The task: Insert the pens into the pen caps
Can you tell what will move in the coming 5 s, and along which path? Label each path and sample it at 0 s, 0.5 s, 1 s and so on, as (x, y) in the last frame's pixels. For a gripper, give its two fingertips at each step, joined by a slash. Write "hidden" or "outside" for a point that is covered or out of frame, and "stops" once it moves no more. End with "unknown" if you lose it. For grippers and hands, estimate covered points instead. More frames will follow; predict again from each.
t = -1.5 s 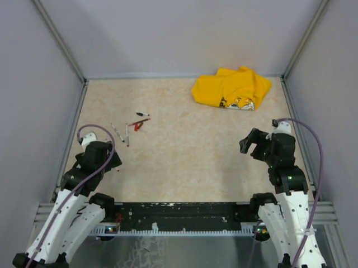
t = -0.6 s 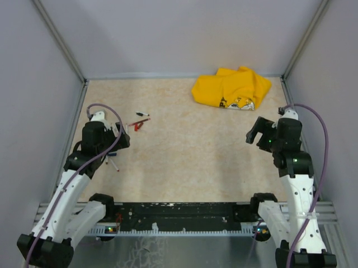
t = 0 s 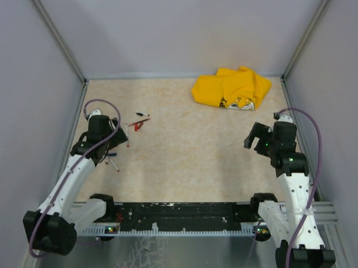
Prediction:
white pen with blue end: (117, 132) (117, 132) (117, 132) (117, 132) (117, 132) (117, 132) (119, 131) (124, 130) (138, 136) (164, 153) (176, 161)
robot's left gripper: (107, 143)/(124, 135) (110, 136)/(119, 130) (109, 133)/(117, 128) (111, 132)/(118, 126) (112, 132)/(118, 128) (112, 129)/(114, 128) (113, 128)/(113, 128) (109, 118)/(109, 118) (138, 125)/(138, 125) (168, 148)/(168, 148) (178, 152)/(178, 152)
robot's right gripper: (246, 140)/(265, 147) (246, 140)/(265, 146) (246, 140)/(265, 146) (246, 140)/(264, 146) (246, 140)/(264, 146) (246, 140)/(264, 146) (246, 140)/(264, 146) (244, 140)/(262, 145) (234, 140)/(251, 144) (204, 157)/(216, 159) (178, 170)/(188, 169)

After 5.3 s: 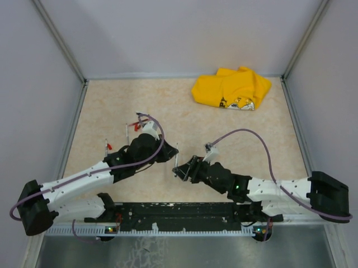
white pen with blue end: (176, 160) (175, 159) (175, 157) (175, 154) (174, 150) (171, 147) (170, 146) (174, 149) (178, 152) stops
robot's left gripper: (177, 150)/(177, 150) (176, 150)/(176, 150) (174, 150)/(176, 149) (175, 157)/(179, 156) (178, 158)/(179, 158) (177, 155)/(177, 155) (172, 153)/(173, 153) (172, 153)/(173, 154) (181, 159)/(181, 160) (180, 159)/(181, 159) (177, 156)/(180, 158)
robot's right gripper: (173, 169)/(181, 169) (170, 172)/(173, 172) (171, 172)/(172, 172) (172, 170)/(173, 170) (171, 165)/(172, 165) (170, 162)/(171, 161) (170, 159)/(179, 157) (181, 148)/(189, 147) (176, 144)/(182, 144) (173, 149)/(176, 149) (175, 149)/(176, 150)

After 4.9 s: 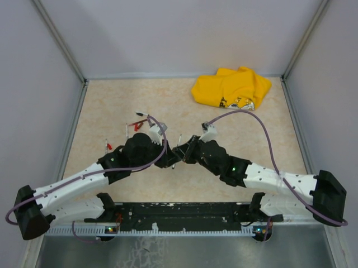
white pen with blue end: (177, 151) (184, 150) (191, 150) (188, 145) (185, 142) (184, 140) (186, 139) (199, 141) (205, 145) (207, 147) (208, 148)
robot's left gripper: (178, 157)/(180, 158) (175, 154)/(179, 156) (177, 154)/(181, 156) (182, 158)/(186, 161) (184, 160)/(184, 160) (183, 156)/(183, 156) (183, 156)/(183, 156) (173, 155)/(178, 156) (144, 148)/(147, 147) (118, 145)/(122, 141) (111, 151)/(115, 145)
robot's right gripper: (174, 149)/(175, 150) (187, 149)/(188, 149) (189, 146)/(190, 146) (183, 138)/(184, 138) (181, 140)/(182, 140) (175, 146)/(179, 147) (176, 148)/(176, 148) (194, 147)/(195, 147) (201, 153)/(202, 153) (202, 154)/(203, 154) (203, 155)/(205, 155)

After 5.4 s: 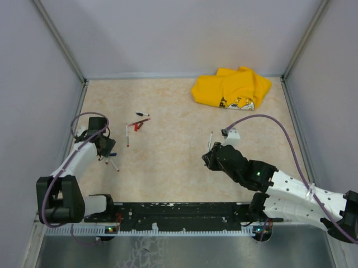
white pen with blue end: (209, 149) (208, 149) (206, 150) (208, 149) (209, 149) (216, 148) (222, 148) stops
blue pen cap: (112, 154) (112, 154) (113, 154) (127, 155) (142, 157) (168, 167) hidden hidden hidden hidden hidden
robot's left gripper: (109, 152)/(112, 146) (110, 154)/(112, 150) (111, 155)/(112, 152) (113, 153)/(113, 152) (136, 153)/(136, 153) (171, 165)/(171, 165) (181, 174)/(181, 174) (178, 173)/(182, 176) (174, 177)/(180, 181) (173, 174)/(178, 178) (173, 170)/(179, 174)
robot's right gripper: (204, 156)/(206, 156) (204, 156)/(205, 157) (203, 157)/(204, 157) (203, 157)/(204, 157) (205, 157)/(206, 157) (212, 155)/(213, 155) (217, 155)/(219, 155) (217, 155)/(219, 156) stops

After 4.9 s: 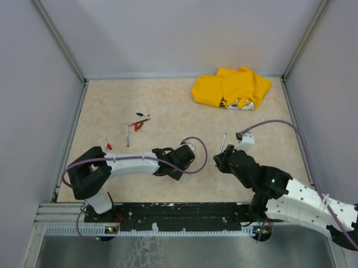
robot's left gripper: (173, 171)/(178, 175) (171, 168)/(177, 171) (169, 165)/(175, 168) (169, 162)/(175, 164) (168, 162)/(173, 163) (171, 163)/(178, 163) (174, 166)/(181, 164) (177, 165)/(182, 164) (179, 164)/(181, 164) (177, 165)/(179, 165) (175, 165)/(179, 165)

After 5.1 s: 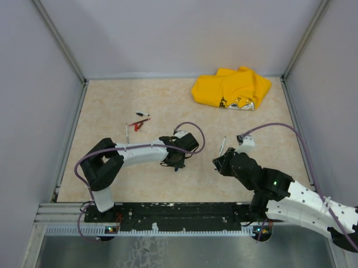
white pen with blue end: (220, 152) (219, 153) (219, 152) (211, 152) (189, 159) (175, 164) (175, 163) (175, 162) (177, 161) (176, 162) (175, 164)
blue pen cap: (177, 167) (176, 167) (173, 161) (174, 147) (170, 139) (168, 136) (171, 137) stops
robot's left gripper: (175, 165)/(178, 166) (175, 165)/(176, 166) (176, 157)/(177, 158) (175, 144)/(176, 144) (166, 132)/(167, 132) (169, 133)/(170, 133) (172, 135)/(172, 135) stops
robot's right gripper: (215, 160)/(216, 160) (214, 160)/(216, 161) (218, 157)/(220, 157) (206, 160)/(207, 159) (177, 173)/(178, 173) (169, 174)/(169, 173) (169, 173)/(169, 172) (172, 171)/(172, 170) (172, 171)/(172, 171) stops

